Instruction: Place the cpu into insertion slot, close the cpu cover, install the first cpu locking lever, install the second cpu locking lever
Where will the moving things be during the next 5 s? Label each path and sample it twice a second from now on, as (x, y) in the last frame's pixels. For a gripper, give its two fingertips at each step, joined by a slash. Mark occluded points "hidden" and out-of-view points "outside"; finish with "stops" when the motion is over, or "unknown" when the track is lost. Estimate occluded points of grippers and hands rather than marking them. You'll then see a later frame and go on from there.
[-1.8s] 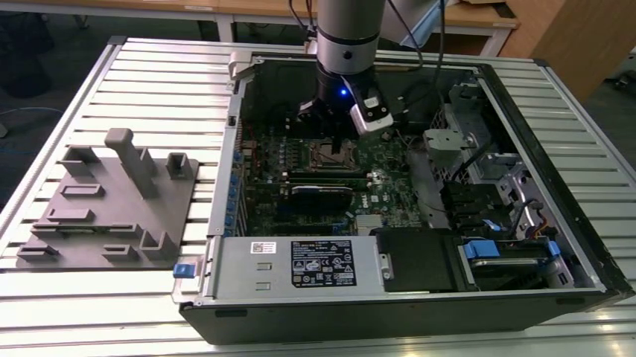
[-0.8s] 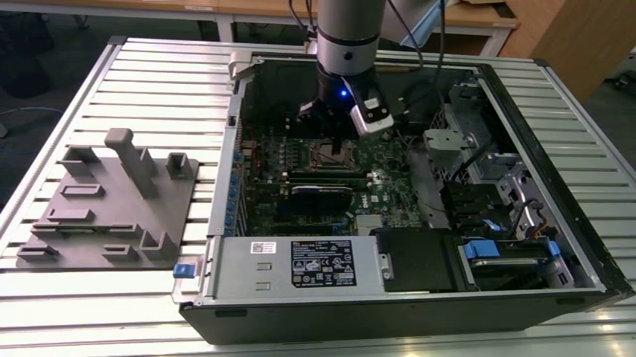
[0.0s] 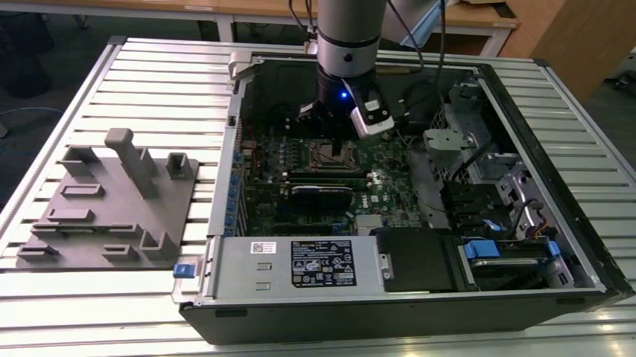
gripper: (336, 154)/(336, 154) (336, 154)/(336, 154) (336, 157)/(336, 157) (336, 159)/(336, 159) (332, 159)/(332, 159) (330, 160)/(330, 160) (330, 160)/(329, 160) (325, 160)/(324, 160) stops

